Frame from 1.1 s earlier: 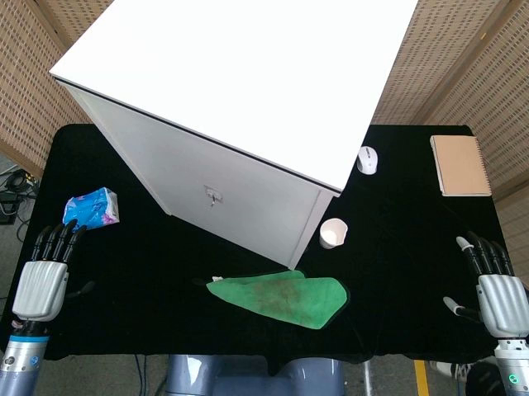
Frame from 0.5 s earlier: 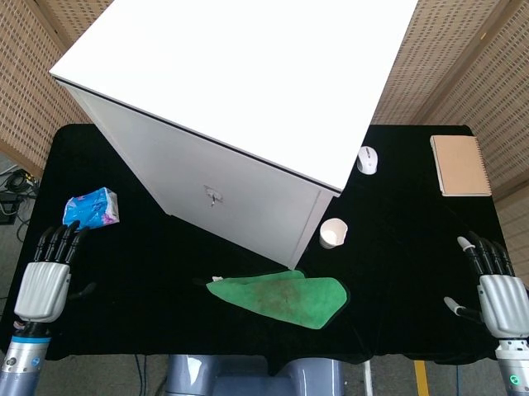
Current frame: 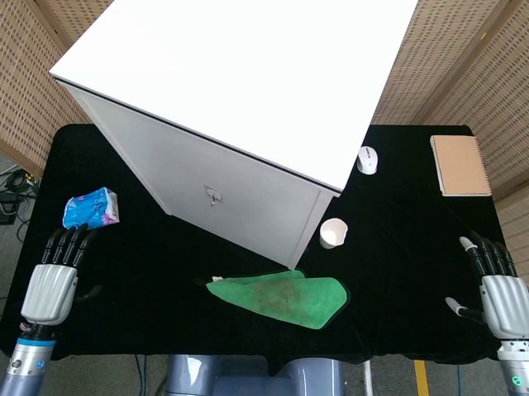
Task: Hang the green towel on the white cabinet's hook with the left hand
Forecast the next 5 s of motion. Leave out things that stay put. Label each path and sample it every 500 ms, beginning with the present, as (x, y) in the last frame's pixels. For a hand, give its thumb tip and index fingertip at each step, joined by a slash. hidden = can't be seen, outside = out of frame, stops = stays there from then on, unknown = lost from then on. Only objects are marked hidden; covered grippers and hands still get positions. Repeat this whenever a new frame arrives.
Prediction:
green towel: (285, 297) (285, 297) (285, 297) (285, 297) (285, 297) (280, 297) (260, 289) (239, 275) (227, 262) (240, 276) (233, 259)
left robot hand: (101, 288)/(95, 231) (133, 295)/(139, 252) (195, 297)/(211, 265) (222, 289)/(236, 271) (224, 287)/(234, 279) (219, 284)/(226, 278) (212, 270)/(221, 264) (214, 257)/(222, 252) (219, 248)/(226, 246) (233, 254)/(240, 254) (231, 248)/(237, 247)
right robot hand: (447, 299)/(461, 238) (450, 298)/(465, 238) (453, 296)/(472, 235) stops

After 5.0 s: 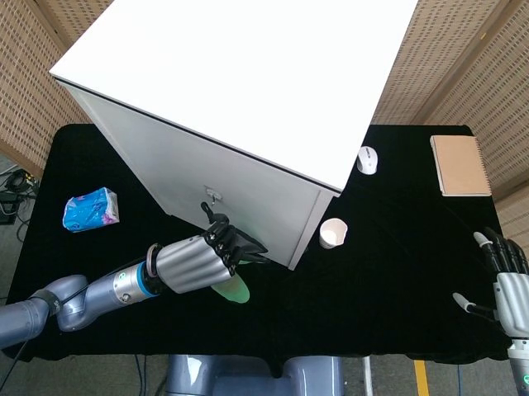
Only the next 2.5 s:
green towel: (233, 259) (238, 261) (234, 262) (223, 264) (209, 262) (207, 262)
left robot hand: (231, 248)/(237, 247) (234, 246)/(242, 245) (228, 245)/(236, 244) (216, 249)/(227, 241) (203, 255)/(220, 236) (124, 270)/(128, 228)

